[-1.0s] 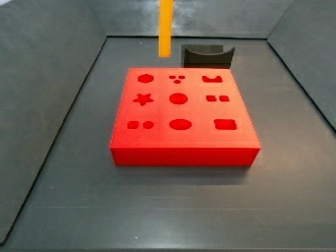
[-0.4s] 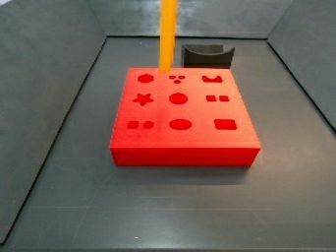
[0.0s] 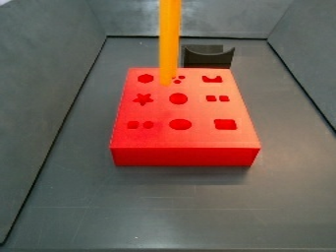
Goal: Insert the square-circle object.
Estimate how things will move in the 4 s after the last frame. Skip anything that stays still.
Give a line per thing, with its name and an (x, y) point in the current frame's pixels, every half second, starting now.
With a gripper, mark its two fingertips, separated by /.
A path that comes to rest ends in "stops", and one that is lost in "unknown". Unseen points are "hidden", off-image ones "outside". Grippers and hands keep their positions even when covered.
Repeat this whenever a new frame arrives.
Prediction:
orange two-pronged square-circle peg: (169, 23) (167, 34) (163, 45) (156, 55) (147, 64) (140, 74) (135, 85) (136, 96) (138, 106)
gripper: outside (179, 5)/(155, 1) (168, 21)/(153, 12) (157, 39)/(152, 28) (143, 49)/(145, 36) (134, 56)/(137, 43) (130, 72)/(133, 59) (136, 87)/(141, 74) (134, 96)/(138, 83)

